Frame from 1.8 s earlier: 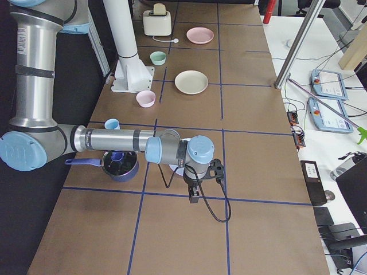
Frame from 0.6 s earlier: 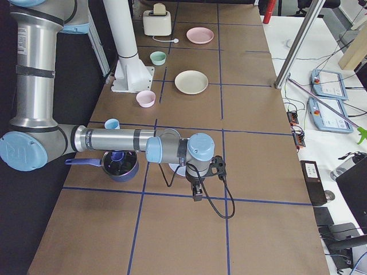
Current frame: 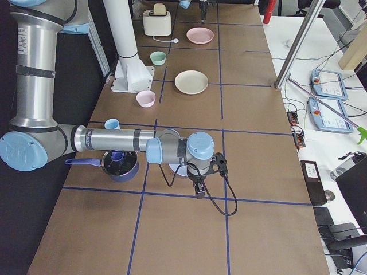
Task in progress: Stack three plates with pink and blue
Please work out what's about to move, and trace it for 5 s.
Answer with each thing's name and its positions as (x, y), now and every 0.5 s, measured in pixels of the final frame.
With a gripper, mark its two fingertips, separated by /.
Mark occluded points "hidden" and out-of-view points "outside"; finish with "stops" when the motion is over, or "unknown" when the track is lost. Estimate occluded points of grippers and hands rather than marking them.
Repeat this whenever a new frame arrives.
pink plate: (200, 36) (200, 37) (201, 38) (200, 41) (199, 56) (197, 71) (191, 79) stops
left gripper: (200, 199)/(200, 196) (200, 199)/(200, 197) (200, 200)/(200, 197) (199, 201)/(199, 198) (199, 201)/(199, 198) (199, 201)/(199, 198) (199, 201)/(199, 198) (200, 201)/(199, 198) (201, 200)/(200, 197) (202, 195)/(201, 192) (204, 189)/(203, 184)
right gripper: (202, 23)/(202, 21) (202, 26)/(202, 24) (201, 29)/(201, 27) (200, 33)/(200, 32) (198, 47)/(198, 45) (195, 61)/(195, 59) (189, 68)/(189, 66) (196, 61)/(196, 58) (205, 41)/(205, 38) outside outside

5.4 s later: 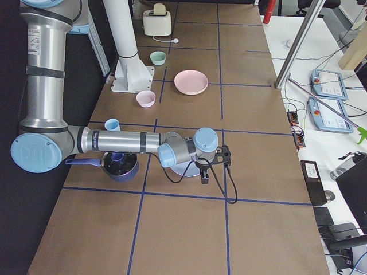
blue plate: (189, 157) (189, 157) (189, 155) (190, 149) (193, 133) (197, 101) (194, 84) (193, 80) stops
left gripper: (205, 184)/(204, 179) (197, 184)/(196, 177) (191, 182)/(191, 175) (191, 175)/(191, 169) (193, 158)/(193, 154) (197, 123)/(197, 120) (192, 100)/(192, 97) (190, 94)/(190, 92) (189, 94)/(189, 91) (188, 94)/(188, 90) (199, 102)/(199, 99)

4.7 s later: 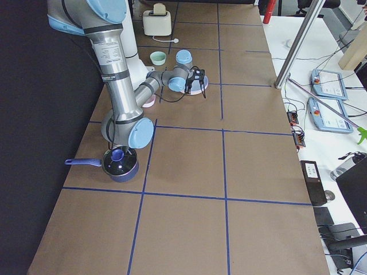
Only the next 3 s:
left gripper: (188, 95)/(189, 91) (204, 106)/(204, 103) (203, 140)/(203, 137) (199, 178)/(198, 174) (195, 194)/(195, 191) (192, 196)/(192, 193) (190, 198)/(190, 195)

